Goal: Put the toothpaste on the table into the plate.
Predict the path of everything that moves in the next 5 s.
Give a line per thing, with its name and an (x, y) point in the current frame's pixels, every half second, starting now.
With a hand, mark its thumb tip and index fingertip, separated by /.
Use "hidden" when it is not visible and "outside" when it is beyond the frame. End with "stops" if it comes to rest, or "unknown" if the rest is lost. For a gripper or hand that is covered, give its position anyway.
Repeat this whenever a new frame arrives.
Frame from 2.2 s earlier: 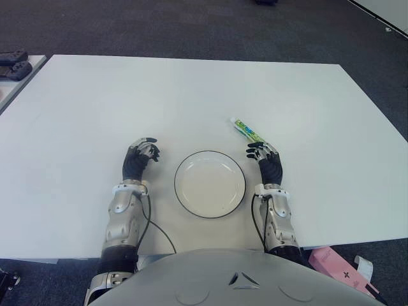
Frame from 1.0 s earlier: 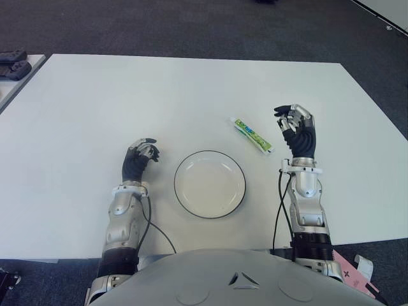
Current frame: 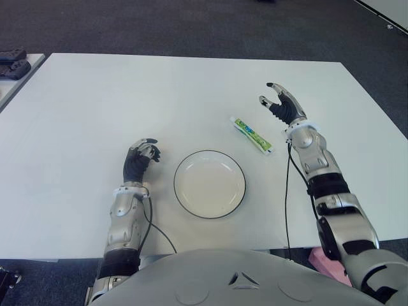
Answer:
green toothpaste tube: (252, 136) (252, 136) (252, 136) (252, 136) (251, 139) (251, 142) (245, 146) (242, 150) stops
right robot hand: (261, 98)/(267, 84) (253, 106)/(257, 96) (249, 119)/(253, 110) (246, 128)/(248, 118) (244, 135)/(245, 123) (242, 141)/(242, 128) (238, 147)/(239, 133) (232, 152)/(234, 136) (227, 153)/(231, 137) (225, 150)/(229, 135) (225, 142)/(229, 126)

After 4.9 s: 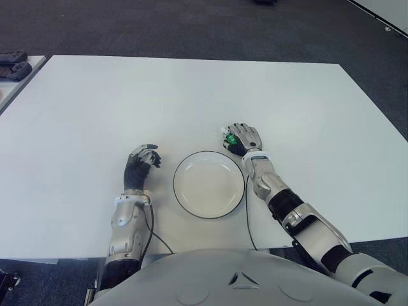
green toothpaste tube: (240, 149) (244, 145) (247, 143) (261, 137) (268, 135) (270, 135) (271, 136) (269, 132) (267, 125) (263, 121) (251, 127)
right robot hand: (224, 143)/(228, 128) (228, 138)/(231, 122) (229, 139)/(229, 122) (244, 135)/(240, 123) (249, 132)/(245, 124) (251, 132)/(247, 124) (253, 133)/(248, 125) (251, 130)/(245, 121) (249, 125)/(240, 115) (245, 123)/(235, 112) (235, 134)/(222, 123)

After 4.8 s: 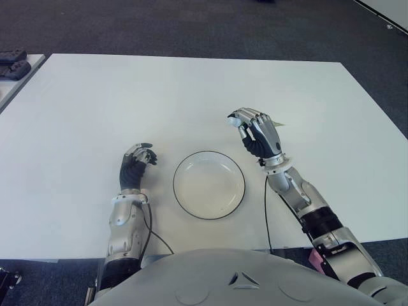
green toothpaste tube: (258, 122) (242, 135) (228, 151) (221, 165) (218, 167) (220, 180) (220, 184) stops
right robot hand: (240, 127)/(228, 116) (228, 143)/(212, 135) (217, 163)/(201, 158) (210, 178)/(195, 175) (207, 180)/(192, 178) (207, 190)/(187, 172) (208, 208)/(187, 169) (211, 207)/(190, 163) (215, 184)/(207, 135) (226, 158)/(231, 114) (238, 148)/(251, 120)

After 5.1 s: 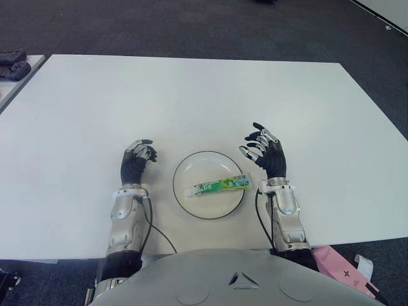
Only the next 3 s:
right robot hand: (240, 148)/(254, 124) (251, 147)/(254, 135) (263, 147)/(258, 135) (265, 147)/(261, 136) (268, 147)/(263, 136) stops

